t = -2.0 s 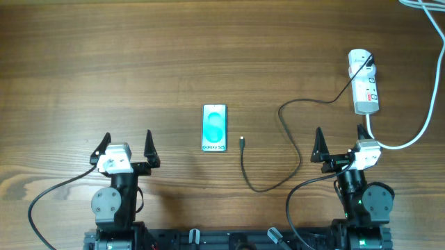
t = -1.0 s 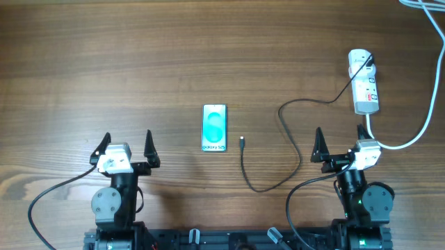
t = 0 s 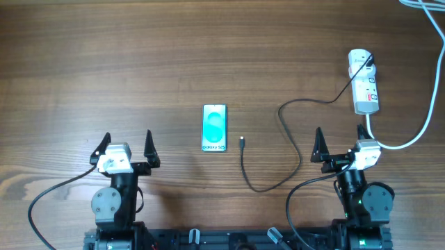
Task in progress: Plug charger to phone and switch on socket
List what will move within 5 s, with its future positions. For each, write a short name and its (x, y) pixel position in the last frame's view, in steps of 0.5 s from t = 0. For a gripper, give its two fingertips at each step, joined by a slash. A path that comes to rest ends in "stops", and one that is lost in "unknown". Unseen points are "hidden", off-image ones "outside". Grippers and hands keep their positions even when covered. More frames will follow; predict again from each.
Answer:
robot's left gripper: (110, 133)/(148, 132) (110, 133)/(148, 132) (110, 133)/(148, 132) (110, 133)/(148, 132) (110, 133)/(148, 132) (110, 133)/(148, 132) (145, 126)/(179, 154) (128, 112)/(166, 129) (162, 118)/(191, 120) (180, 114)/(221, 111) (197, 111)/(233, 107)

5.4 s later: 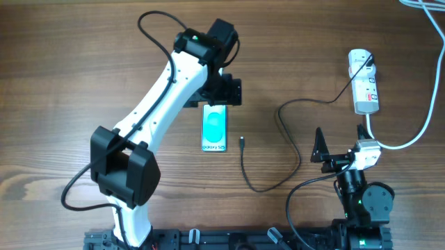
phone with turquoise screen: (214, 128) (214, 128) (214, 128) (214, 128) (214, 128) (214, 128) (218, 128) (226, 129) (234, 130) (245, 101) (235, 84)
robot's left gripper: (199, 105)/(234, 104) (198, 118)/(232, 116) (193, 116)/(226, 114) (199, 126)/(230, 124) (201, 130)/(232, 129) (199, 130)/(230, 129) (203, 129)/(228, 128) (200, 133)/(224, 133) (225, 133)/(248, 127) (244, 109)/(254, 86) (231, 92)/(234, 66)

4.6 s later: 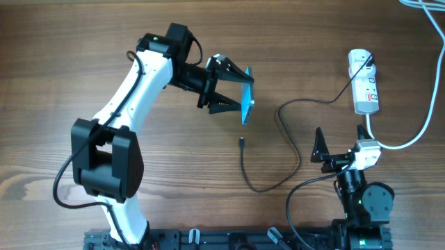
phone with turquoise screen: (247, 96) (232, 82) (220, 77) (220, 77) (220, 77) (220, 77) (220, 77) (220, 78) (213, 92) (201, 109) (208, 108)
robot's left gripper: (244, 105)/(251, 80) (226, 89)/(228, 63) (219, 85)/(220, 59) (219, 85)/(220, 59) (219, 85)/(220, 59) (219, 85)/(220, 59) (219, 85)/(220, 59) (219, 85)/(220, 59) (207, 103)/(218, 82) (190, 111)/(210, 102) (198, 109)/(219, 107)

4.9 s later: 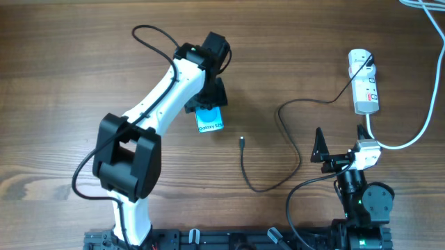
phone with turquoise screen: (207, 108) (211, 110) (214, 113) (214, 115) (213, 119) stops
robot's left gripper: (197, 109)/(218, 105) (199, 114)/(220, 112) (205, 113)/(226, 113) (205, 113)/(226, 113) (202, 120)/(224, 121) (197, 121)/(228, 121) (210, 92)/(243, 89) (147, 93)/(181, 82) (137, 131)/(167, 116) (120, 140)/(142, 114) (122, 140)/(144, 114)

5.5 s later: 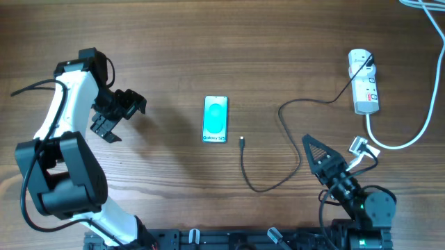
robot's left gripper: (122, 140)/(144, 114) (122, 140)/(144, 114) (122, 140)/(144, 114) (122, 140)/(144, 114) (122, 139)/(144, 114) (155, 118)/(177, 95) (189, 114)/(221, 108) (197, 121)/(228, 119) (198, 121)/(229, 120) (203, 119)/(227, 119) (203, 121)/(226, 123)
robot's right gripper: (305, 137)/(306, 137) (318, 140)/(322, 122) (300, 84)/(322, 91) (258, 128)/(289, 130) (253, 123)/(286, 126) (254, 119)/(286, 124) (278, 119)/(311, 127) (277, 116)/(310, 124) (275, 117)/(308, 126) (273, 119)/(305, 127) (270, 120)/(302, 129)

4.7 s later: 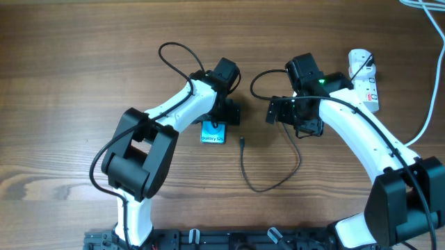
phone with turquoise screen: (214, 120) (214, 122) (220, 113) (221, 96) (218, 78) (216, 70) (216, 70) hidden hidden hidden hidden
robot's left gripper: (202, 120)/(232, 122) (203, 122)/(225, 124) (208, 124)/(229, 121) (211, 99)/(222, 82) (216, 82)/(217, 59) stops
robot's right gripper: (271, 120)/(303, 129) (270, 120)/(302, 129) (263, 124)/(294, 134) (233, 121)/(255, 129) (266, 101)/(296, 113) (273, 101)/(306, 111) (240, 101)/(277, 96) (206, 94)/(244, 86) (198, 82)/(226, 78) (209, 77)/(221, 76) (216, 77)/(218, 77)

